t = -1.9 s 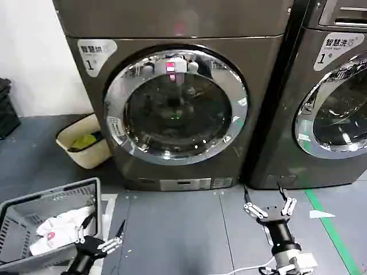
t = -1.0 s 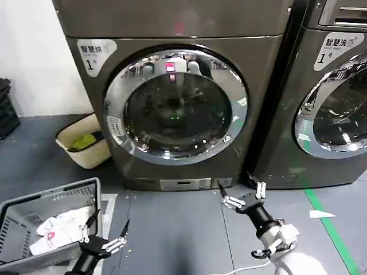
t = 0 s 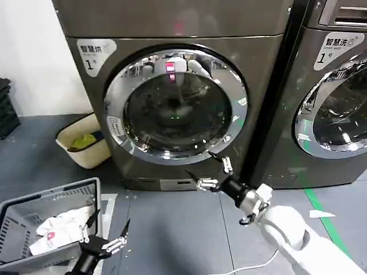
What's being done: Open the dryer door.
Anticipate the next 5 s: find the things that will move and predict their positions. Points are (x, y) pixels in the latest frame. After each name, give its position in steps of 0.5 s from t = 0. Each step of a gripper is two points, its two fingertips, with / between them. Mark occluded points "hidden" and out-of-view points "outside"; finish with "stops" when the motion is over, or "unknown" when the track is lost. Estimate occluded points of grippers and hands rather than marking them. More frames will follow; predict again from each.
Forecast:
right gripper: (186, 171)/(207, 151) (168, 165)/(189, 145) (152, 160)/(173, 140) (139, 157)/(160, 137) (132, 156)/(153, 137) (126, 153)/(146, 135) (119, 149)/(140, 131) (110, 145)/(130, 127) (105, 143)/(125, 125) (105, 144)/(124, 125) (103, 147)/(123, 126)

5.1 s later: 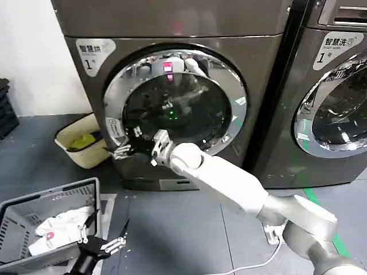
round chrome-rimmed dryer door: (175, 108) (174, 113) (175, 119) (175, 125) (179, 133) (184, 141) (191, 149) (198, 155) (202, 157) (216, 165) (249, 173)
left gripper: (98, 210)/(129, 219) (94, 210)/(125, 220) (77, 212)/(109, 220) (54, 207)/(87, 211) (49, 195)/(82, 198) (67, 178)/(97, 185) (101, 165)/(125, 185) (134, 160)/(153, 190) (159, 162)/(172, 196) (184, 164)/(198, 199) (210, 162)/(225, 196)
right gripper: (103, 148)/(122, 126) (99, 160)/(120, 136) (103, 175)/(123, 148) (111, 191)/(128, 159) (126, 212)/(138, 175) (147, 234)/(153, 192) (171, 245)/(175, 199) (201, 227)/(207, 188) (247, 197)/(262, 169) (312, 186)/(344, 170) outside

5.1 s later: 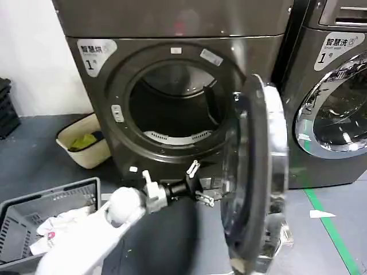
round chrome-rimmed dryer door: (256, 175) (289, 174) (310, 162) (316, 142) (316, 134) stops
left gripper: (215, 162)/(230, 195) (237, 159)/(252, 188) (255, 152)/(268, 181) (265, 145)/(279, 172) (267, 144)/(282, 170) (255, 147)/(271, 172) (223, 155)/(240, 182) (165, 171)/(186, 194) (110, 187)/(135, 197) (75, 201)/(96, 201) (70, 218)/(88, 212)

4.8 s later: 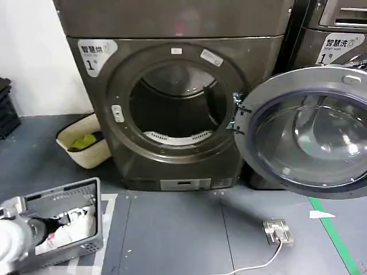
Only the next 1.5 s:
left gripper: (71, 216)/(89, 210) (68, 222)/(86, 214) (66, 225)/(84, 216) (64, 226)/(82, 217)

